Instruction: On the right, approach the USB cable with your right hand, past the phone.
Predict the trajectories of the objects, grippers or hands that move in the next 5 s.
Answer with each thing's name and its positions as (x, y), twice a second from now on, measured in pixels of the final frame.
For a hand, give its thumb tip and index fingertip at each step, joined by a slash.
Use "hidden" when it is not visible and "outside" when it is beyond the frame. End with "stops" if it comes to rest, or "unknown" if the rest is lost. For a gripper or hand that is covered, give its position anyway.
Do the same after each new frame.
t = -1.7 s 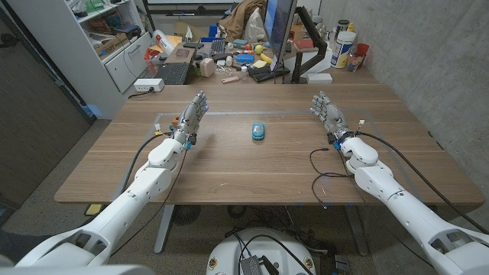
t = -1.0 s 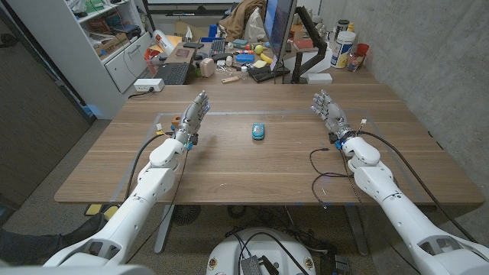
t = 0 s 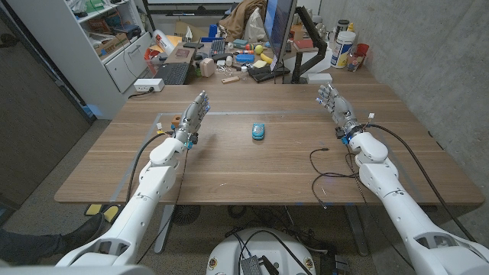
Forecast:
right robot hand: (327, 91)/(329, 83) (330, 88)/(333, 80) (333, 84)/(337, 77) (336, 81)/(341, 74) (336, 80)/(340, 74) (336, 79)/(338, 73) (336, 79)/(336, 72) (337, 81)/(335, 74) (338, 84)/(334, 77) (338, 87)/(334, 80) (338, 92)/(335, 83)

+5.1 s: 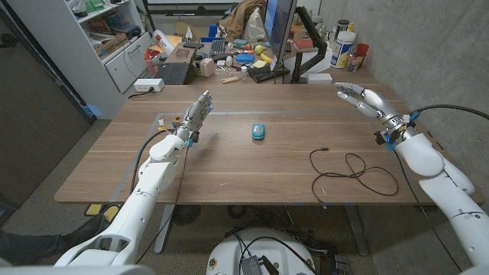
right robot hand: (338, 93)/(335, 84) (337, 99)/(335, 89) (336, 106)/(334, 94) (334, 111)/(334, 99) (334, 116)/(334, 103) (335, 120)/(335, 108) (336, 123)/(337, 112) (338, 126)/(338, 115) (338, 129)/(339, 119) (338, 132)/(340, 121) (338, 134)/(340, 124)

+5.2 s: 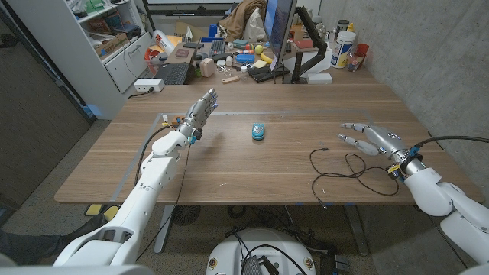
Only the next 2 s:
right robot hand: (337, 135)/(341, 125) (337, 137)/(339, 128) (338, 139)/(340, 131) (338, 142)/(341, 133) (338, 144)/(341, 136)

